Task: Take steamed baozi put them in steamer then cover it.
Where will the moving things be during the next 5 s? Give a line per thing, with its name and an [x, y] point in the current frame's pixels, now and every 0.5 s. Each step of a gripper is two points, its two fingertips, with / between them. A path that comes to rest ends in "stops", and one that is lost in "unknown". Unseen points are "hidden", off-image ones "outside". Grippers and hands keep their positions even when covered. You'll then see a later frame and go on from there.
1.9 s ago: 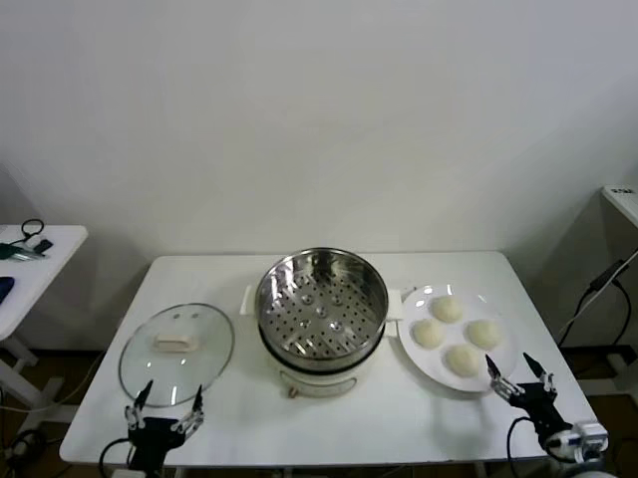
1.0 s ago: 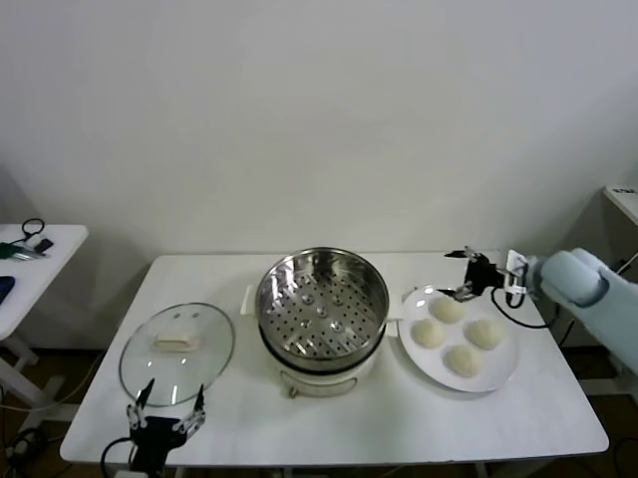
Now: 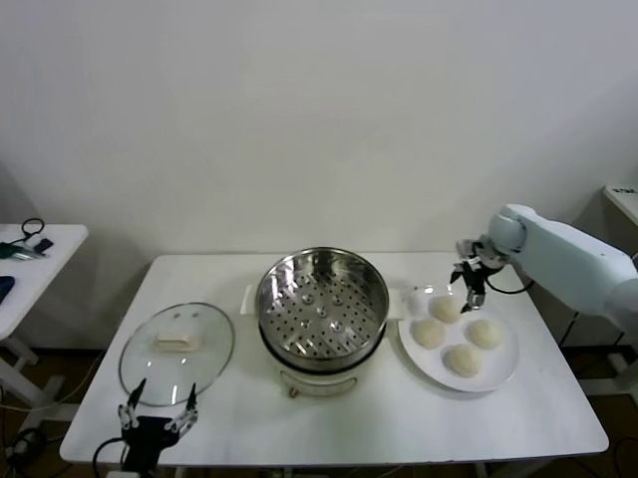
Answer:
white baozi: [448, 309] [445, 299] [443, 290] [404, 241] [354, 264] [327, 281] [322, 285] stops
white baozi: [429, 333] [429, 333] [429, 333] [429, 333] [429, 333] [429, 333] [429, 333] [429, 333] [429, 333] [429, 333] [421, 307]
robot's right gripper: [451, 289]/[461, 319] [449, 299]/[455, 321] [442, 272]/[450, 292] [368, 222]/[388, 241] [326, 264]/[352, 270] [314, 280]/[338, 284] [307, 266]/[343, 275] [402, 235]/[429, 265] [441, 299]/[452, 334] [433, 318]/[439, 351] [430, 324]/[432, 341]

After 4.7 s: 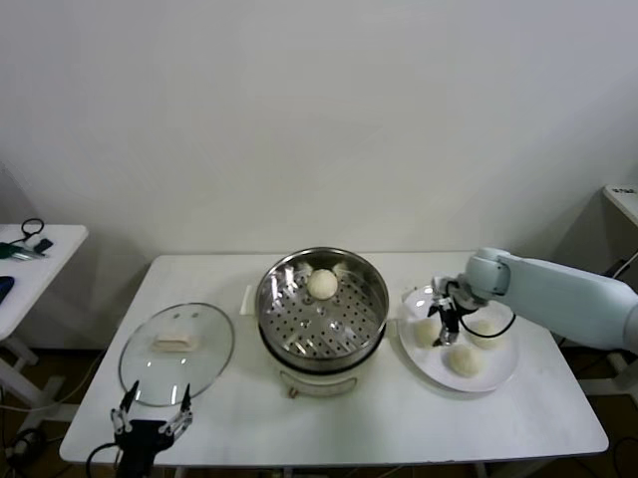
white baozi: [429, 333] [415, 289] [402, 246] [326, 266] [292, 308] stops
white baozi: [464, 360] [464, 360] [464, 360] [464, 360] [464, 360] [464, 360] [464, 360] [463, 359] [463, 359] [454, 333] [425, 287]
robot's right gripper: [430, 320]/[434, 346] [435, 306]/[437, 322] [383, 235]/[385, 254] [314, 278]/[317, 297] [293, 299]/[295, 319] [318, 269]/[325, 306] [438, 289]/[449, 327] [477, 339]/[489, 377] [464, 344]/[472, 380] [460, 343]/[466, 363] [398, 249]/[414, 267]

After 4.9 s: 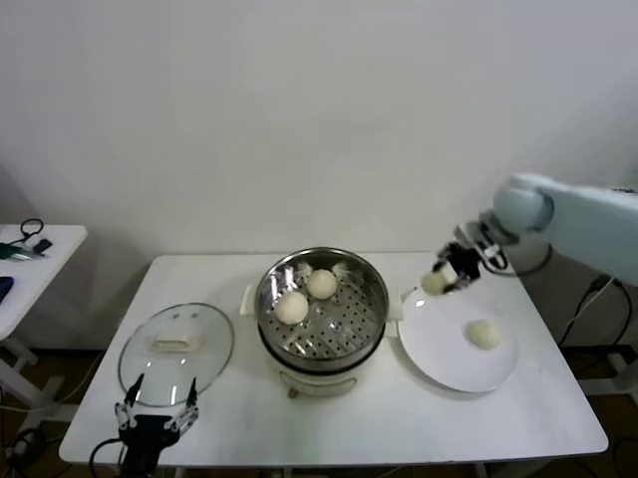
white baozi: [436, 282] [384, 309] [332, 336] [321, 343] stops
white baozi: [484, 334] [484, 334] [484, 334] [484, 334] [484, 334] [484, 334] [484, 334] [484, 334] [481, 315] [421, 258] [364, 274]
robot's right gripper: [419, 262]/[432, 281] [338, 292]/[361, 302] [320, 335]/[343, 339] [305, 337]/[341, 342] [358, 267]/[395, 289] [471, 264]/[491, 297] [490, 308]/[504, 341] [484, 321]/[493, 349] [482, 309]/[489, 332] [419, 236]/[427, 261] [360, 269]/[368, 296]

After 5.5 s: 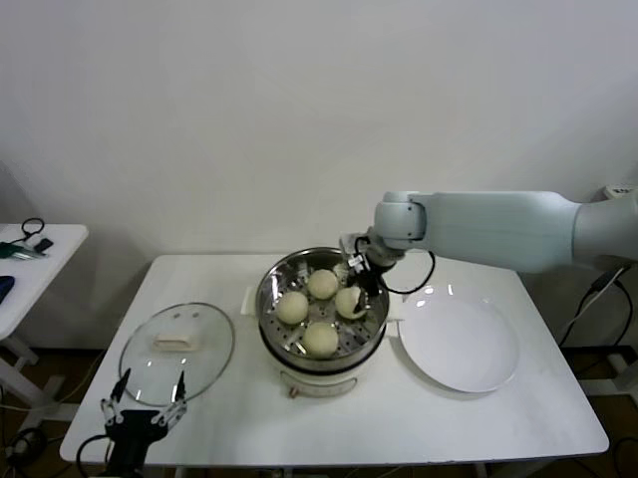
glass lid with cream handle: [176, 355] [176, 355] [176, 355] [176, 355] [176, 355] [176, 355] [176, 355] [176, 355] [176, 355] [176, 354] [200, 339]
robot's left gripper: [128, 369]/[181, 370] [126, 369]/[179, 370] [127, 365]/[179, 366] [130, 349]/[182, 351] [120, 348]/[172, 352] [106, 345]/[145, 360] [143, 336]/[160, 356] [157, 321]/[166, 342] [158, 317]/[164, 334] [163, 327]/[164, 332] [146, 310]/[147, 312]
robot's right gripper: [350, 291]/[357, 316] [346, 274]/[356, 309] [357, 184]/[345, 219] [428, 187]/[399, 209] [500, 273]/[465, 281] [524, 335]/[486, 336] [526, 359]/[487, 358] [527, 370]/[488, 367] stops

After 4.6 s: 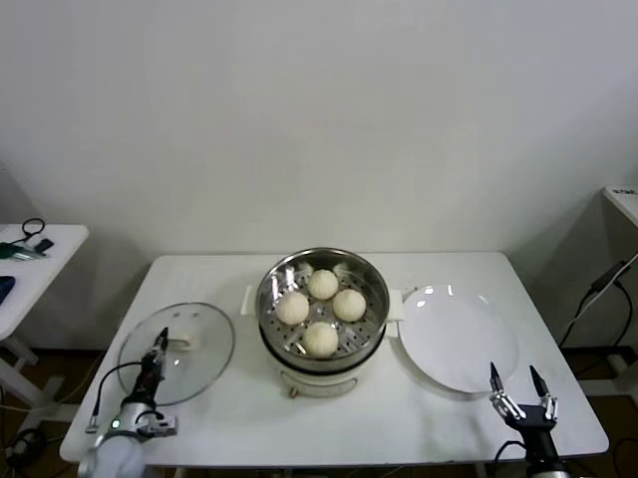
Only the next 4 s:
glass lid with cream handle: [175, 354] [206, 335] [237, 316] [267, 298] [318, 301] [326, 303] stops
robot's left gripper: [163, 327]/[164, 330] [136, 302]/[138, 304] [147, 256]/[150, 259] [247, 262]/[248, 265] [310, 261]/[311, 264] [318, 265]/[319, 268] [313, 269]/[313, 272] [314, 270]/[317, 282] [285, 269]/[306, 297]

